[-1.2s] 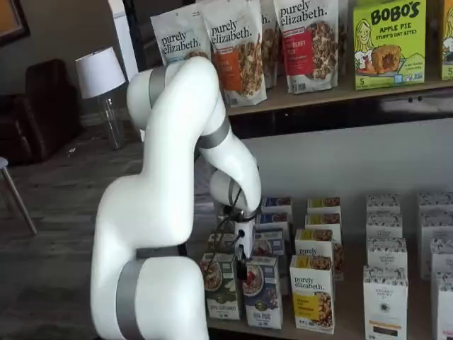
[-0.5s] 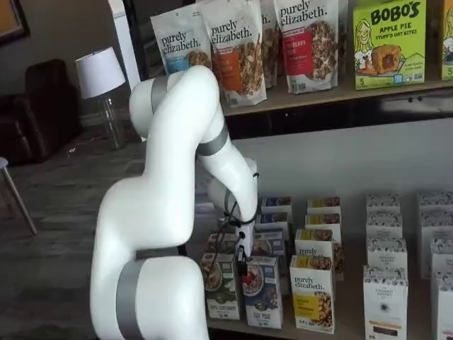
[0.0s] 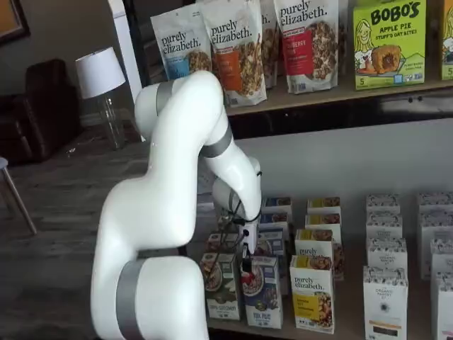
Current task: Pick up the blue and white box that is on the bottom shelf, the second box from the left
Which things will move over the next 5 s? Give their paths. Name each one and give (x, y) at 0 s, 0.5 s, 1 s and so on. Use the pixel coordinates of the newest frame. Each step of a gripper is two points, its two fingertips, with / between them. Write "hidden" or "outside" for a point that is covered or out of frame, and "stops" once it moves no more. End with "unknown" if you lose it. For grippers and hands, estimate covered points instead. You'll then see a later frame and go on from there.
gripper: (247, 268)/(252, 245) (250, 270)/(255, 246) (252, 271)/(257, 248) (256, 275)/(260, 253) (257, 282)/(261, 260) (257, 284)/(261, 263) (257, 282)/(260, 265) (258, 280)/(260, 268) (259, 280)/(261, 267) (258, 280)/(260, 268) (256, 284)/(258, 271)

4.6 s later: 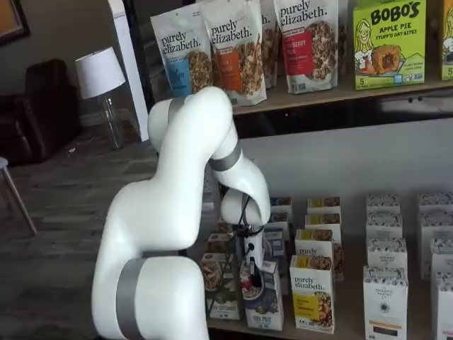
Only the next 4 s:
blue and white cereal box: (262, 295) (260, 299) (255, 302) (250, 299) (243, 293) (235, 287) (229, 286) (225, 288) (222, 288)
gripper: (257, 281)/(260, 268) (255, 285)/(258, 272) (251, 288)/(253, 275) (245, 284)/(248, 270) (238, 278)/(241, 263) (228, 270)/(232, 256) (223, 270)/(227, 256) (219, 270)/(224, 256) (216, 269)/(221, 256)

